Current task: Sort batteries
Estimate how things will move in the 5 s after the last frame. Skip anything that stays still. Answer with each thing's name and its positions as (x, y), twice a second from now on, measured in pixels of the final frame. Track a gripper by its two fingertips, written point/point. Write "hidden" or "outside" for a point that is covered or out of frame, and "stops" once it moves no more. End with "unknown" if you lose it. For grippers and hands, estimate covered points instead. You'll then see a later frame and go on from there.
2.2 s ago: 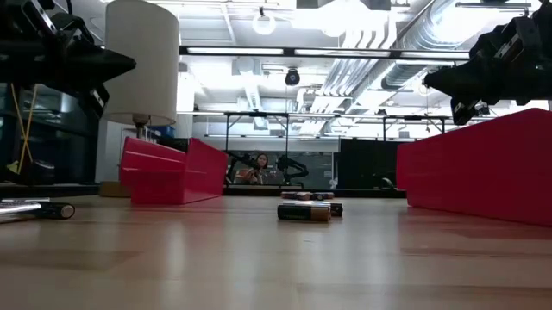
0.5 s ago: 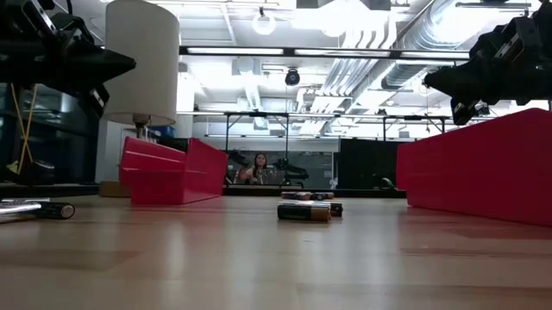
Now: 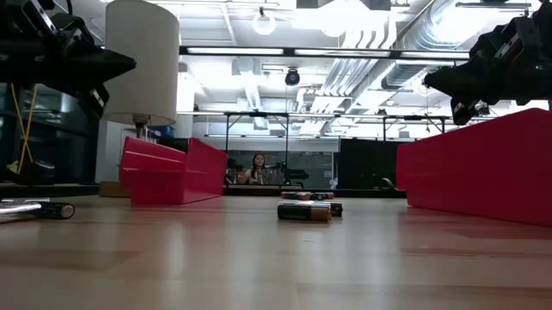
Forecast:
robot's left gripper: (135, 66)/(135, 66) (135, 66)/(135, 66) (135, 66)/(135, 66) (135, 66)/(135, 66) (135, 66)/(135, 66) (135, 66)/(135, 66) (130, 3)/(130, 3) outside outside outside (73, 38)/(52, 9)
robot's right gripper: (423, 83)/(423, 83) (423, 83)/(423, 83) (423, 83)/(423, 83) (423, 83)/(423, 83) (423, 83)/(423, 83) (423, 83)/(423, 83) (423, 83)/(423, 83) (421, 76)/(421, 76) (435, 10)/(435, 10) (374, 2)/(374, 2) outside

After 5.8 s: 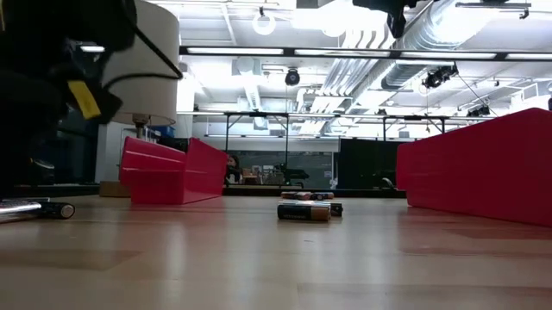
silver and red battery: (24, 205) (24, 205) (138, 54) (170, 110) hidden hidden hidden hidden hidden hidden hidden
robot's left gripper: (10, 188)/(6, 192) (9, 221)/(6, 224) (145, 63)/(145, 60) (174, 128)/(178, 128) (118, 52)/(94, 22) outside outside outside (280, 129)/(269, 128) (314, 182)/(316, 185) (299, 199)/(302, 200)

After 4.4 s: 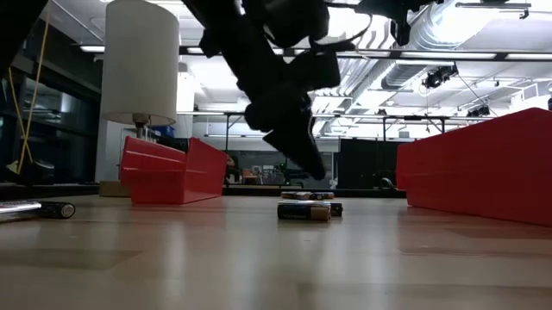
silver and red battery: (9, 211) (9, 211) (9, 211) (9, 211) (9, 211) (9, 211) (9, 211) (9, 211) (11, 211) (21, 212) (32, 213)
black and copper battery: (52, 210) (52, 210) (52, 210) (52, 210) (52, 210) (52, 210) (52, 210) (52, 210) (53, 210) (62, 209) (70, 209)
silver battery: (300, 207) (302, 207) (309, 208) (309, 208) (309, 208) (295, 205) (266, 105) (166, 110) (188, 113) hidden hidden
robot's left gripper: (324, 173)/(325, 177) (297, 200)/(300, 200) (305, 196)/(312, 192) (316, 193)/(329, 191) (317, 207)/(330, 205) (307, 221)/(309, 221) (271, 90)/(273, 89) (178, 119)/(181, 117) (194, 90)/(200, 79) (39, 87)/outside outside

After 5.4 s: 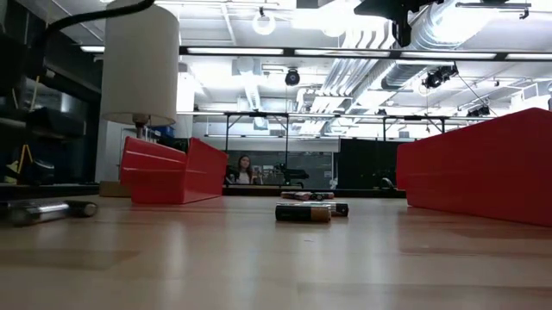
silver and red battery: (41, 214) (112, 214) (178, 215) (240, 216) (273, 214) stops
black and copper battery: (77, 208) (129, 206) (167, 204) (199, 202) (223, 200) (244, 199) (262, 197) (275, 197) (286, 196) stops
silver and red battery: (17, 210) (63, 209) (105, 209) (146, 207) (184, 206) (216, 205) (247, 203) (275, 203) (302, 202) (324, 201) (345, 201)
silver battery: hidden hidden (175, 126) (174, 144) hidden hidden hidden hidden hidden hidden hidden
robot's left gripper: outside outside (173, 98)/(173, 98) (195, 126)/(195, 125) (291, 106)/(296, 101) (314, 162)/(325, 161) (301, 179)/(311, 178) (300, 127)/(306, 116) (265, 35)/(269, 19) (229, 15)/outside outside
robot's right gripper: (353, 13)/(353, 13) (353, 13)/(353, 13) (353, 16)/(353, 16) (353, 18)/(353, 18) (351, 1)/(351, 1) (349, 19)/(349, 19) (345, 30)/(345, 30) (345, 29)/(345, 29) (342, 27)/(342, 27) outside outside

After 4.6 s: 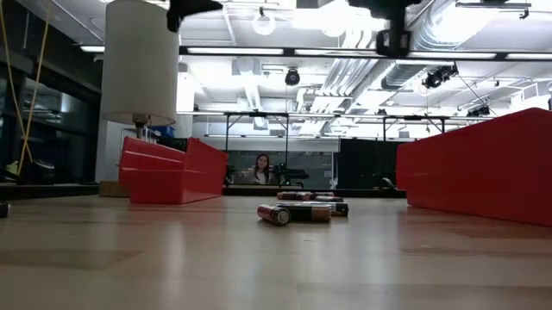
silver and red battery: (329, 201) (349, 201) (367, 200) (381, 199) (393, 198) (402, 198) (411, 198) stops
robot's left gripper: (224, 6)/outside outside outside outside outside outside outside outside outside outside outside
robot's right gripper: (353, 1)/(353, 1) outside outside outside outside outside outside (288, 39)/(292, 45) (185, 83)/(187, 86) (185, 90)/(200, 106) (274, 99)/(277, 113)

